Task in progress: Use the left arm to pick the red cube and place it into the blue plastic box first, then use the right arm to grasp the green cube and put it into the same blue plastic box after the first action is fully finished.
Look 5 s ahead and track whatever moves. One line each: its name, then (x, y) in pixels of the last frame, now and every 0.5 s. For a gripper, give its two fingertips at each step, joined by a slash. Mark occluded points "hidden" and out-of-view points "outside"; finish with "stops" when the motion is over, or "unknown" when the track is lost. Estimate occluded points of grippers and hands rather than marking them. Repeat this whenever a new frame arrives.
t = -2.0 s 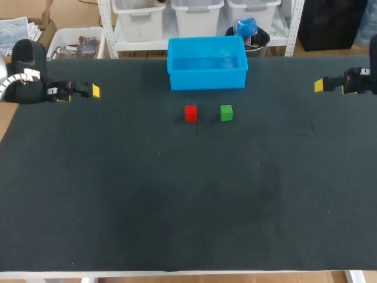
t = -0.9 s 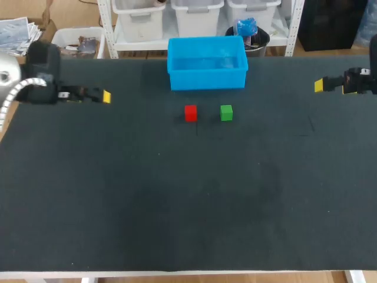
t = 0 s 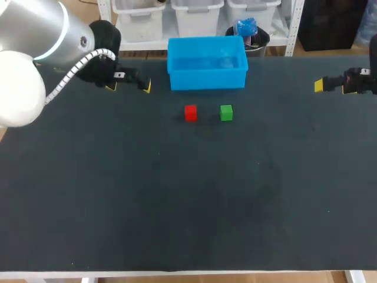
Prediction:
left gripper: (149, 90)/(115, 89) (161, 96)/(125, 95) (193, 97)/(157, 98) (203, 97)/(167, 97) (206, 98)/(170, 98) (211, 100)/(176, 100) (208, 107)/(173, 108) (209, 113)/(175, 115) (208, 114)/(175, 117) (207, 115)/(174, 118) (201, 117)/(181, 119)

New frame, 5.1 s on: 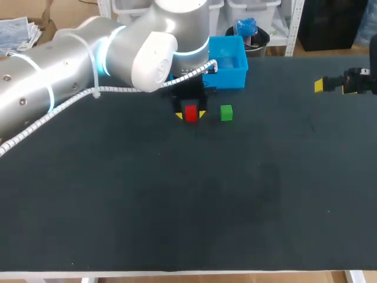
red cube: (191, 113) (192, 107) (193, 68) (193, 57) (193, 55) (192, 50) (191, 43) (193, 42) (192, 42) (189, 43) (193, 50)
left gripper: (200, 117)/(183, 119) (199, 112)/(186, 113) (200, 74)/(188, 75) (200, 64)/(188, 64) (200, 61)/(188, 60) (200, 56)/(187, 54) (199, 48)/(187, 44) (200, 47)/(188, 42) (199, 47)/(188, 43) (196, 48)/(185, 43) (199, 55)/(188, 50)

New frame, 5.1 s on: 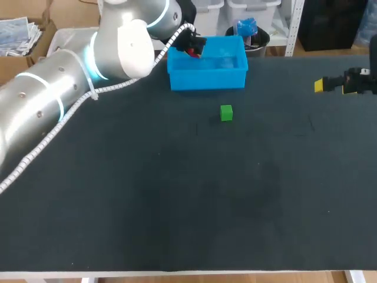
red cube: (194, 51) (193, 60) (192, 60) (192, 64) (191, 67) stops
left gripper: (200, 57)/(189, 51) (199, 65)/(187, 60) (198, 65)/(187, 61) (203, 62)/(182, 57) (207, 55)/(178, 50) (204, 41)/(173, 37) (199, 46)/(168, 42) (190, 62)/(160, 55) (181, 72)/(153, 62) (178, 80)/(151, 69) (167, 107)/(140, 95)

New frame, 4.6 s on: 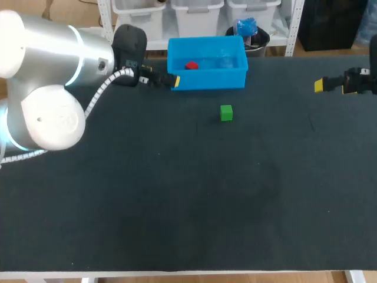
left gripper: (178, 83)/(151, 71) (165, 113)/(137, 100) (147, 122)/(120, 108) (143, 122)/(116, 109) stops
right gripper: (315, 87)/(343, 91) (315, 87)/(343, 91) (315, 87)/(343, 91) (308, 89)/(337, 91) (263, 90)/(296, 91) (239, 96)/(275, 93) (236, 99)/(274, 96) (219, 106)/(257, 102) (214, 101)/(251, 99) (211, 104)/(246, 102) (211, 116)/(245, 114)

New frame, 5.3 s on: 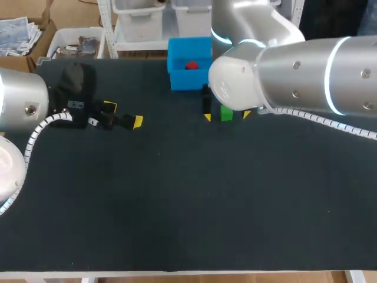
green cube: (226, 113) (226, 113) (226, 113) (226, 113) (226, 110) (227, 89) (231, 69) (229, 71) (229, 70) hidden hidden
right gripper: (210, 121)/(243, 119) (213, 123)/(245, 120) (213, 122)/(245, 119) (214, 120)/(240, 117) (220, 116)/(233, 115) (221, 95)/(234, 94) (223, 74)/(237, 74) (222, 75)/(236, 76) (222, 69)/(236, 70) (222, 58)/(235, 59) (220, 55)/(234, 57)

